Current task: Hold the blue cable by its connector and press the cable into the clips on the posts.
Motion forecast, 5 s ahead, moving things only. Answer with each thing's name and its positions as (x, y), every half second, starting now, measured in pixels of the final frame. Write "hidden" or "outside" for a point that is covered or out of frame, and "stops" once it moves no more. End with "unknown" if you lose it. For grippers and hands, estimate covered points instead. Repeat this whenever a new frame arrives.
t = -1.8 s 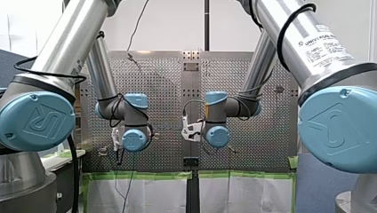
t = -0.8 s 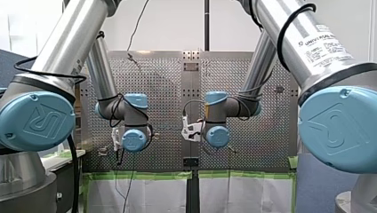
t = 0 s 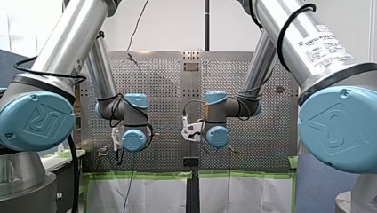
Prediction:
blue cable: (141, 150) (141, 150) (141, 150) (142, 153) (144, 161) (143, 157) (138, 147) (130, 135) (124, 124) (120, 115) (117, 115)
robot's left gripper: (148, 130) (148, 130) (148, 130) (151, 131) (154, 145) (155, 140) (148, 127) (145, 107) (137, 89) (134, 69) (133, 63)
robot's right gripper: (201, 126) (201, 126) (201, 126) (202, 137) (206, 151) (202, 144) (200, 121) (199, 94) (197, 75) (193, 70) (190, 65)

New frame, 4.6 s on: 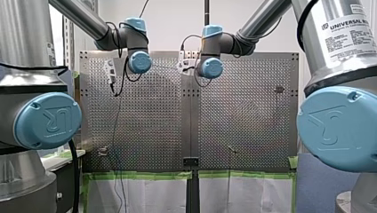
blue cable: (119, 114) (116, 115) (114, 117) (111, 118) (103, 114) (99, 111) (99, 110) (99, 108) stops
robot's left gripper: (132, 67) (133, 63) (129, 59) (123, 56) (117, 58) (109, 62) (107, 62) (110, 59) (111, 57) (112, 58) (113, 62)
robot's right gripper: (193, 69) (189, 64) (178, 65) (171, 54) (171, 57) (174, 59) (174, 59) (173, 53) (171, 53) (175, 52) (179, 53)

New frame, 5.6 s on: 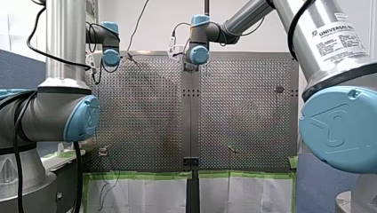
blue cable: (99, 106) (101, 107) (102, 107) (102, 107) (103, 107) (105, 107) (108, 108) (111, 108) stops
robot's left gripper: (113, 59) (115, 65) (114, 62) (113, 62) (114, 66) (114, 69) (116, 68) (120, 68) (121, 57) (125, 54) (127, 53)
robot's right gripper: (183, 55) (185, 60) (186, 60) (187, 60) (189, 62) stops

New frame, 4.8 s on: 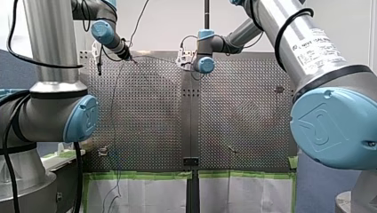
robot's left gripper: (127, 55) (128, 54) (129, 54) (128, 54) (127, 55) (126, 56) (135, 54) (144, 55) (144, 57) stops

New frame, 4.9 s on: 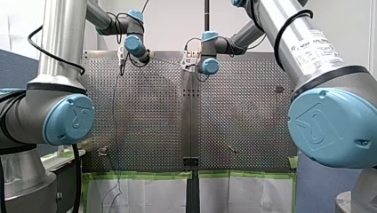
blue cable: (114, 109) (114, 109) (114, 109) (114, 108) (114, 108) (117, 108) (122, 109) (127, 110) (133, 112) (138, 113) (142, 114)
robot's left gripper: (146, 59) (145, 59) (145, 59) (146, 60) (154, 72) (166, 89) (171, 105) (174, 114) (179, 122) (180, 129) (185, 137)
robot's right gripper: (193, 66) (193, 66) (193, 66) (194, 68) (197, 80) (207, 94) (212, 103) (215, 111) (223, 125) (234, 155) (247, 169)

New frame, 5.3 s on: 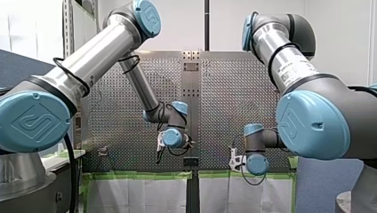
blue cable: (144, 114) (150, 114) (156, 115) (160, 115) (163, 115) (165, 116) (166, 116) stops
robot's left gripper: (188, 143) (196, 154) (208, 161) (212, 160) (213, 152) (214, 153) (215, 153) (216, 153) (216, 149) (217, 151) (215, 154)
robot's right gripper: (253, 164) (257, 159) (266, 158) (273, 155) (270, 153) (272, 160) (279, 156) (281, 153) (279, 151) stops

